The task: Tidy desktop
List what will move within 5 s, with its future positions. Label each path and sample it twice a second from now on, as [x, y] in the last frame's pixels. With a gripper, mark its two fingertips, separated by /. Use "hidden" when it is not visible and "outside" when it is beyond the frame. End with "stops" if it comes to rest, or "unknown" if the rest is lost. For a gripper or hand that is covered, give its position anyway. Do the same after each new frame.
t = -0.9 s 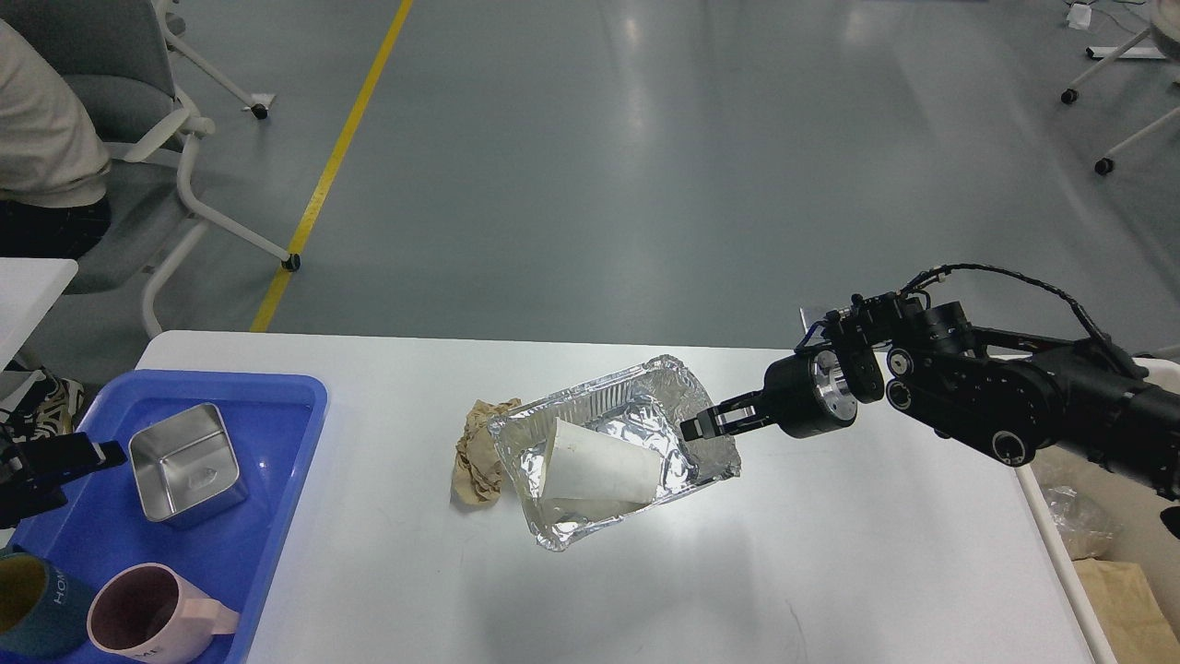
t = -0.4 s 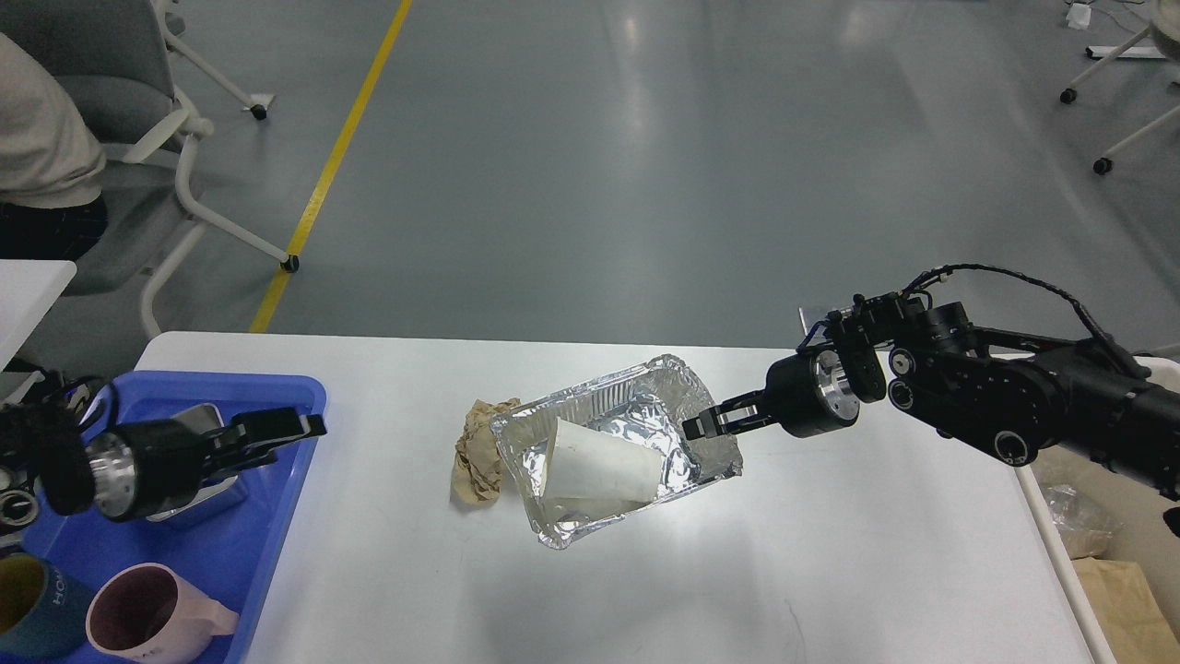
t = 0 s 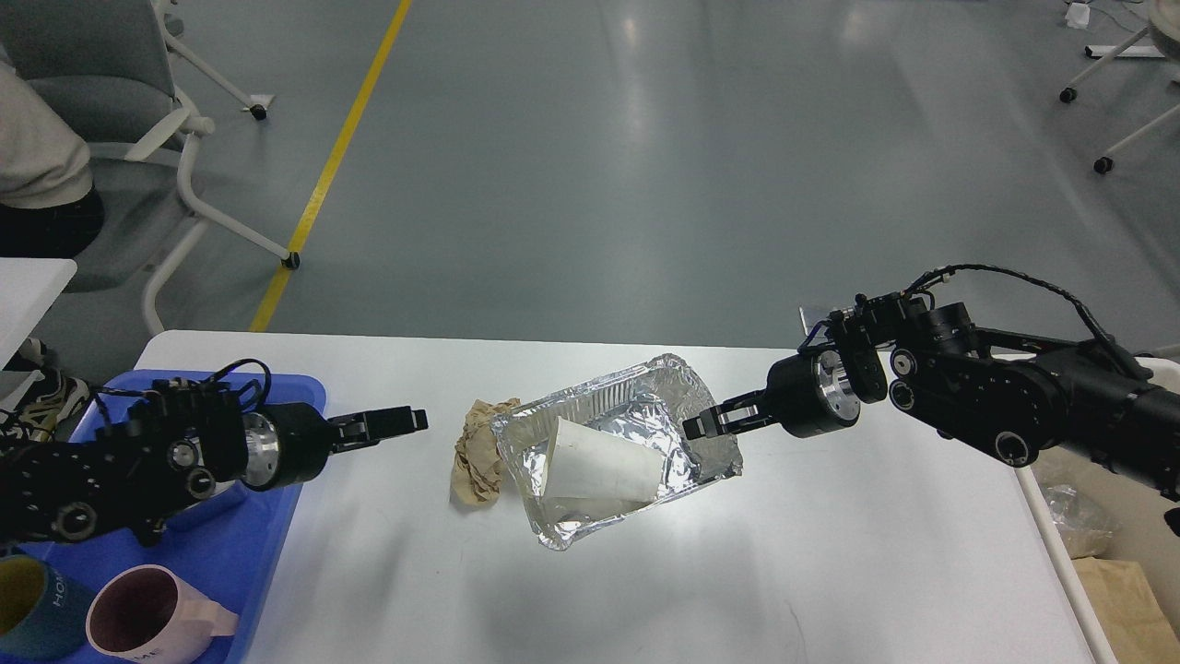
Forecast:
aluminium foil tray: [616, 452] [618, 452] [621, 448] [620, 448] [617, 453] [605, 457] [601, 459] [601, 455] [601, 452] [612, 425] [633, 409]
white paper cup: [601, 467] [603, 467] [607, 463] [605, 464] [602, 469] [590, 472] [587, 478] [586, 475] [583, 471] [589, 443] [609, 426]
crumpled brown paper: [483, 452] [483, 452] [479, 448] [438, 415] [371, 386] [412, 341] [578, 346] [629, 376] [642, 377] [666, 375] [690, 366]
robot's left gripper: [435, 419]/[380, 429] [499, 429]/[445, 424] [474, 446]/[470, 445] [461, 420]/[461, 420] [299, 404]/[298, 404] [360, 339]/[358, 339] [581, 329]/[579, 329] [635, 378]/[630, 376] [645, 364]/[595, 346] [611, 262]/[558, 264] [343, 152]/[331, 211]
robot's right gripper: [679, 430]/[679, 430] [683, 429]/[683, 429] [684, 428]/[684, 428] [685, 428]/[685, 428] [682, 433]/[682, 433] [666, 434]/[666, 434] [666, 435]/[666, 435] [666, 432]/[666, 432] [667, 432]/[667, 432] [675, 413]/[675, 413] [697, 406]/[697, 406]

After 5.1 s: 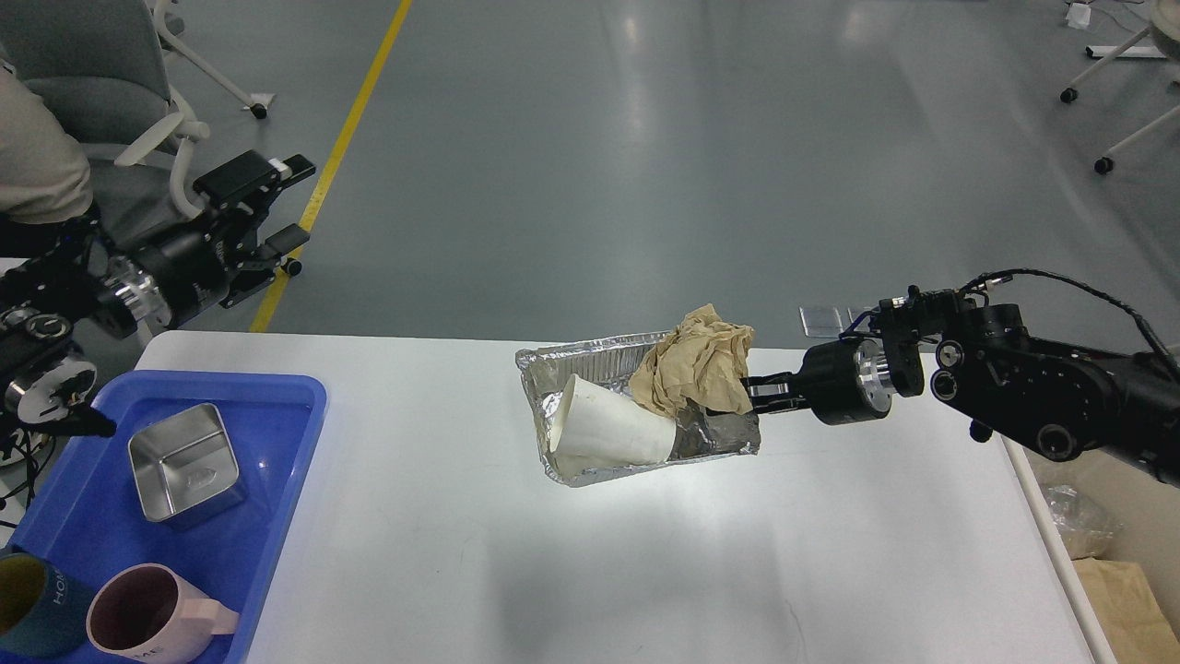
aluminium foil tray: [636, 408] [662, 390] [684, 376] [787, 346] [907, 307] [1099, 324] [1054, 457] [1062, 502] [1066, 504] hidden hidden
white paper cup: [612, 424] [633, 408] [652, 391] [756, 350] [875, 298] [1073, 306] hidden [1112, 511] stops
crumpled brown paper: [693, 365] [720, 355] [745, 345] [856, 328] [988, 308] [1153, 346] [1090, 493] hidden hidden hidden hidden
robot's left gripper: [309, 163]/[304, 225] [101, 221]/[156, 288] outside/[64, 308] outside/[90, 326] [10, 276]/[116, 317] [118, 264]/[210, 308] [157, 258]/[242, 305] [147, 260]/[233, 306] [120, 261]/[210, 305] [114, 271]/[205, 314] [123, 266]/[212, 310]
robot's right gripper: [699, 405]/[699, 405] [718, 398]/[718, 398] [743, 387]/[743, 387] [831, 359]/[831, 359] [988, 346]/[988, 346] [1142, 386]/[1148, 402] outside [1115, 267]/[1101, 333] [1026, 133]/[949, 185] [1021, 207]/[926, 237] [1033, 295]/[942, 331]

